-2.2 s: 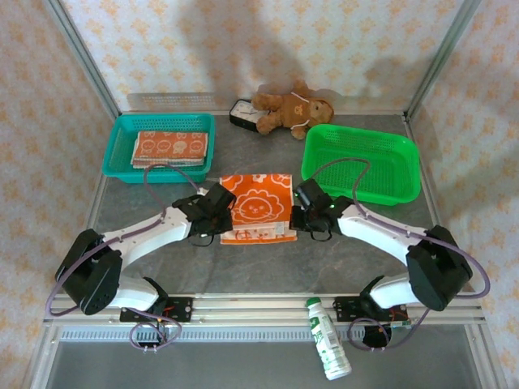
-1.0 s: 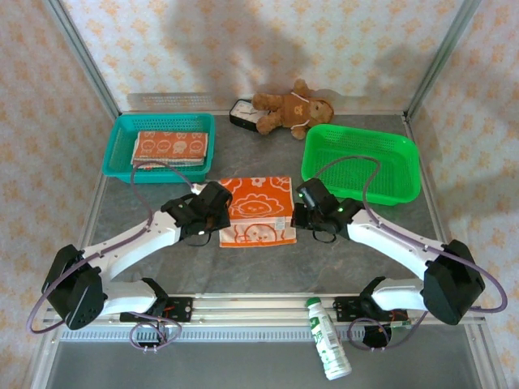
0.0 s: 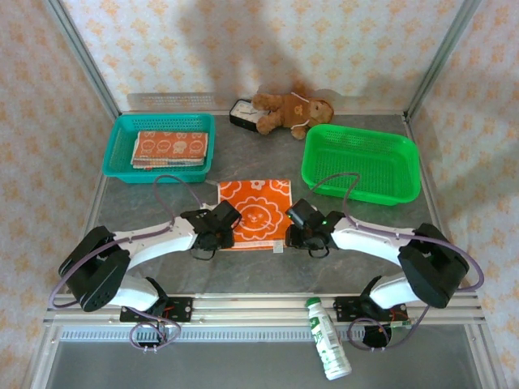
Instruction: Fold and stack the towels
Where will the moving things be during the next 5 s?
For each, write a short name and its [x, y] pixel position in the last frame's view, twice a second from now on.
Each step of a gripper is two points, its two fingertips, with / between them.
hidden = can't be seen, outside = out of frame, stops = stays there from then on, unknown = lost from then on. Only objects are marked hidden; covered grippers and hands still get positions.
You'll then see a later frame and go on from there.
orange lion-print towel: [255, 216] [256, 216] [255, 219] [255, 233] [255, 233] [255, 233] [253, 237] [254, 237] [240, 242] stops
robot's left gripper: [216, 241]/[228, 239] [225, 223]/[228, 223] [228, 235]/[228, 235] [226, 251]/[226, 251] [228, 205]/[228, 205] [222, 203]/[222, 203] [212, 213]/[213, 213] [212, 213]/[212, 213] [198, 216]/[198, 216] [190, 207]/[195, 206] [193, 210]/[198, 209]
robot's right gripper: [291, 239]/[302, 240] [287, 222]/[288, 222] [288, 234]/[288, 234] [287, 251]/[288, 250] [284, 204]/[284, 204] [281, 196]/[281, 196] [277, 198]/[277, 198] [278, 200]/[278, 200] [264, 209]/[264, 209] [272, 197]/[274, 197] [270, 200]/[274, 201]

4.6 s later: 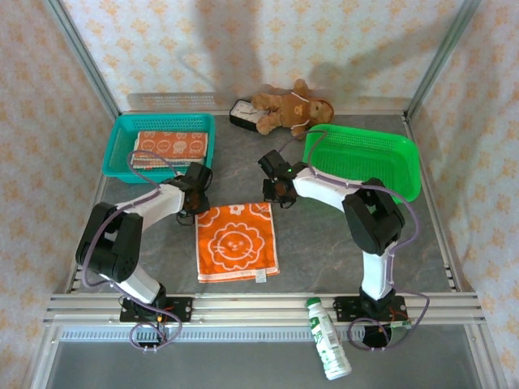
orange lion-print towel: [237, 243] [237, 243] [237, 243] [238, 242] [241, 234] [242, 227] [242, 235] stops
robot's left gripper: [192, 208]/[196, 207] [193, 210]/[199, 209] [194, 210]/[200, 208] [197, 208]/[200, 207] [200, 192]/[200, 192] [197, 197]/[197, 197] [199, 220]/[199, 220] [189, 234]/[205, 228] [195, 234]/[202, 232] [201, 233]/[204, 232] [203, 233]/[203, 233]
robot's right gripper: [272, 196]/[275, 196] [269, 202]/[274, 202] [267, 204]/[273, 204] [267, 205]/[269, 205] [275, 189]/[275, 189] [277, 190]/[277, 190] [278, 217]/[281, 217] [277, 222]/[287, 223] [274, 219]/[281, 220] [275, 222]/[279, 223] [277, 223]/[277, 223]

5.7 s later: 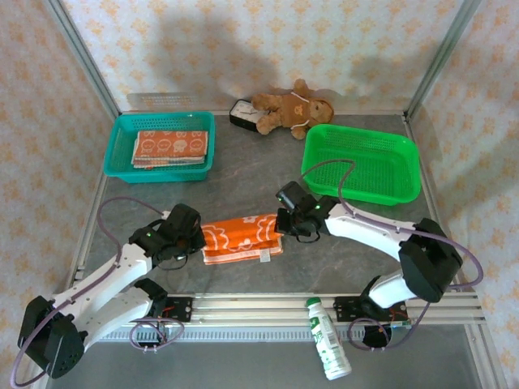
orange lion-print towel: [242, 239] [241, 242] [241, 244] [242, 244] [238, 243] [239, 237] [242, 214] [235, 172] [219, 143] [207, 138] [197, 133]
robot's left gripper: [199, 241]/[199, 241] [200, 257]/[200, 257] [196, 259]/[205, 255] [196, 245]/[209, 241] [199, 250]/[211, 246] [204, 244]/[205, 244] [220, 198]/[220, 198] [222, 148]/[222, 148] [205, 117]/[206, 117] [182, 119]/[182, 119] [170, 123]/[170, 123]
robot's right gripper: [282, 227]/[282, 227] [283, 243]/[283, 243] [280, 244]/[287, 245] [275, 232]/[286, 233] [274, 231]/[286, 232] [272, 223]/[295, 226] [282, 201]/[310, 206] [286, 185]/[315, 191] [280, 176]/[309, 180] [275, 169]/[304, 171] [275, 166]/[305, 167]

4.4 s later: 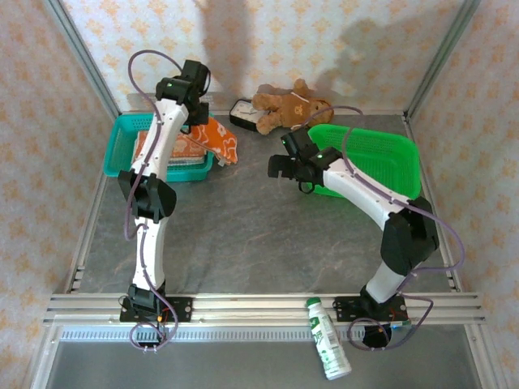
orange lion-print towel: [210, 139] [199, 134] [195, 131] [192, 129] [188, 129] [185, 130] [178, 133] [173, 139] stops
robot's left gripper: [191, 120]/[191, 120] [169, 120]/[169, 120] [161, 120]/[161, 120] [156, 119]/[156, 119] [154, 120]/[154, 120] [153, 120]/[153, 120] [149, 120]/[149, 120] [135, 117]/[160, 123] [138, 124]/[167, 126] [144, 166]/[176, 161] [134, 210]/[164, 199]
robot's right gripper: [276, 169]/[305, 172] [275, 166]/[304, 168] [275, 168]/[305, 169] [274, 169]/[303, 170] [272, 171]/[301, 172] [272, 171]/[301, 172] [271, 171]/[300, 172] [271, 171]/[300, 172] [277, 171]/[306, 173] [318, 170]/[350, 171] [352, 195]/[383, 202]

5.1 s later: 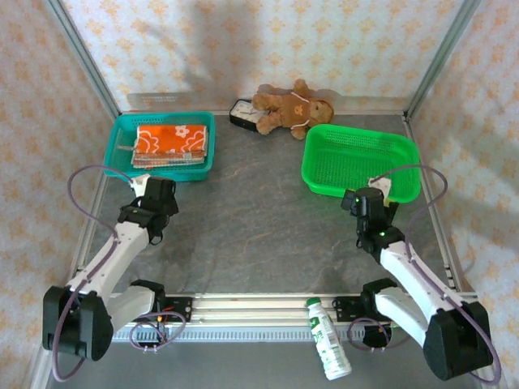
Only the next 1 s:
green plastic basket: [361, 163] [361, 150] [362, 148]
robot's left gripper: [132, 210]/[162, 200] [133, 200]/[162, 191] [144, 188]/[172, 180]
robot's right gripper: [354, 192]/[385, 200] [351, 180]/[379, 188] [350, 178]/[378, 184]

